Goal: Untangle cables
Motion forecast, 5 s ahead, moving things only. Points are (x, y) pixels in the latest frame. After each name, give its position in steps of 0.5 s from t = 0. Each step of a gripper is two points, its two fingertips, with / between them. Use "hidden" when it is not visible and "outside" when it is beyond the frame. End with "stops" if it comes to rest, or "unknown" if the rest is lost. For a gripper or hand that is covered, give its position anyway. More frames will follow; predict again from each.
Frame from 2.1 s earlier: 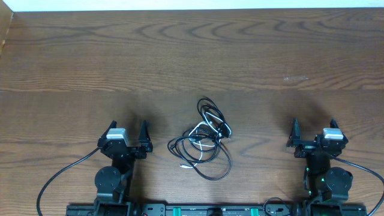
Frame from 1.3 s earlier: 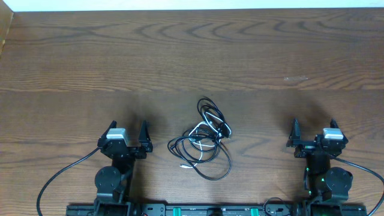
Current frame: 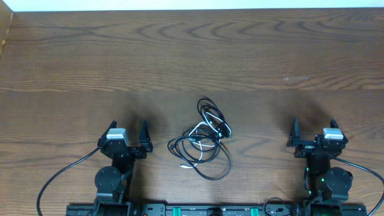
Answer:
left gripper: (114, 121)/(145, 121) (114, 121)/(145, 121) (112, 121)/(143, 120) (113, 116)/(147, 115) (118, 109)/(153, 109) (122, 102)/(156, 102) (131, 102)/(165, 107) (148, 104)/(180, 111) (165, 106)/(195, 116) (182, 108)/(209, 120) (193, 108)/(218, 119)

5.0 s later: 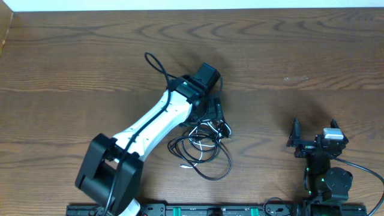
black cable: (203, 140) (203, 140) (203, 140) (204, 139) (205, 120) (204, 84) (205, 84) (205, 84) (205, 83) (200, 85) (202, 91)
white cable: (205, 135) (205, 135) (205, 135) (207, 134) (208, 119) (207, 84) (209, 85) (209, 85) (209, 85) (206, 81) (208, 85)
left gripper: (193, 107)/(218, 119) (195, 111)/(222, 118) (201, 117)/(229, 118) (214, 119)/(219, 120) (211, 103)/(217, 105) (200, 74)/(205, 76) (200, 74)/(205, 76) (200, 74)/(205, 76) (200, 74)/(205, 75) (199, 73)/(203, 71) (198, 75)/(202, 71)
right gripper: (295, 119)/(333, 119) (295, 119)/(333, 119) (295, 119)/(333, 119) (295, 119)/(333, 119) (295, 119)/(333, 119) (293, 119)/(331, 118) (286, 119)/(323, 114) (273, 104)/(300, 97) (248, 83)/(257, 74) (223, 96)/(229, 82) (217, 94)/(226, 85)

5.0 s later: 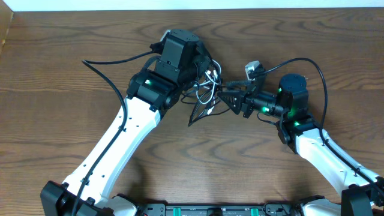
black cable: (202, 91) (202, 94) (207, 98) (210, 96) (214, 94) (215, 94) (214, 95) (214, 97) (215, 100) (221, 103) (223, 104)
white cable: (208, 85) (209, 89) (215, 95) (215, 96) (215, 96) (214, 98) (212, 101) (212, 97) (212, 97) (214, 95) (216, 93)
left gripper: (198, 75)/(202, 71) (199, 77)/(203, 74) (206, 83)/(210, 80) (201, 84)/(205, 81) (195, 85)/(200, 83) (197, 87)/(202, 85) (203, 89)/(208, 86) (197, 89)/(201, 85) (187, 91)/(190, 87) (188, 90)/(191, 86) (192, 86)/(199, 83)
right gripper: (217, 94)/(226, 85) (216, 91)/(222, 84) (224, 89)/(226, 86) (231, 90)/(235, 86) (238, 91)/(245, 85) (233, 93)/(240, 86) (219, 96)/(226, 89) (221, 93)/(224, 91) (224, 95)/(226, 92) (228, 94)/(230, 91) (229, 94)/(231, 91)

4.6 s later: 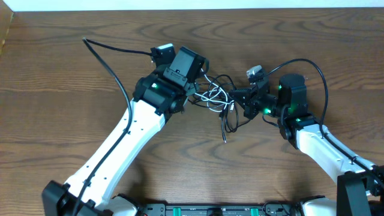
white cable: (214, 95) (216, 93) (217, 93) (217, 95) (215, 96) (212, 96) (212, 97) (218, 96) stops
left gripper: (188, 89)/(191, 86) (193, 85)/(200, 82) (197, 86)/(212, 86) (200, 91)/(216, 94) (202, 95)/(213, 98) (205, 96)/(211, 98) (205, 97)/(211, 98) (212, 97)/(217, 99) stops
right gripper: (229, 94)/(230, 91) (229, 94)/(231, 91) (230, 94)/(232, 91) (227, 95)/(229, 93) (224, 99)/(230, 92) (222, 102)/(234, 89) (229, 97)/(240, 89) (233, 95)/(244, 88) (233, 95)/(245, 89) (229, 98)/(240, 88) (228, 100)/(235, 89)

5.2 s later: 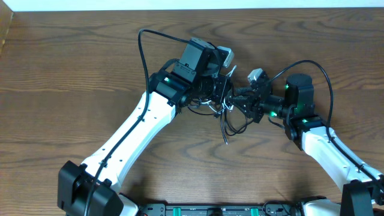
black cable: (223, 108) (224, 109) (222, 109) (221, 109) (223, 110) (228, 112) (233, 114) (232, 117) stops
white cable: (221, 96) (223, 97) (220, 96) (220, 95) (221, 95) (225, 94) (228, 92) (222, 99) stops
right gripper: (228, 100)/(234, 90) (228, 98)/(231, 94) (229, 97)/(232, 93) (229, 96)/(232, 93) (229, 95)/(231, 93) (230, 94)/(231, 92) (230, 93)/(232, 91) (234, 91)/(236, 88) (242, 93)/(244, 91) (245, 96)/(247, 93) (245, 96)/(247, 94)

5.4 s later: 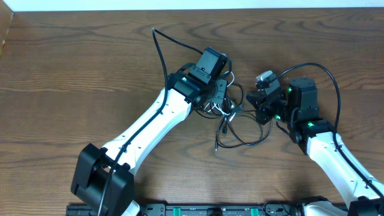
black cable: (233, 118) (233, 118) (232, 118) (231, 119) (231, 117) (238, 114) (238, 119) (239, 121) (242, 122) stops
white cable: (222, 100) (222, 99) (223, 99) (222, 99) (222, 98) (227, 97) (224, 103) (226, 105) (227, 107) stops
left gripper: (215, 100)/(220, 101) (215, 99)/(221, 101) (216, 99)/(221, 100) (216, 98)/(221, 100) (216, 99)/(221, 101) (214, 99)/(220, 101) (212, 104)/(217, 106) (212, 106)/(218, 107) (213, 109)/(218, 110) stops
right gripper: (245, 97)/(247, 94) (236, 100)/(240, 95) (227, 103)/(232, 96) (223, 105)/(228, 99) (224, 102)/(228, 99) (231, 97)/(233, 94) (232, 94)/(235, 91) (235, 101)/(241, 92) (234, 104)/(242, 94) (229, 107)/(236, 96) (226, 109)/(232, 98)

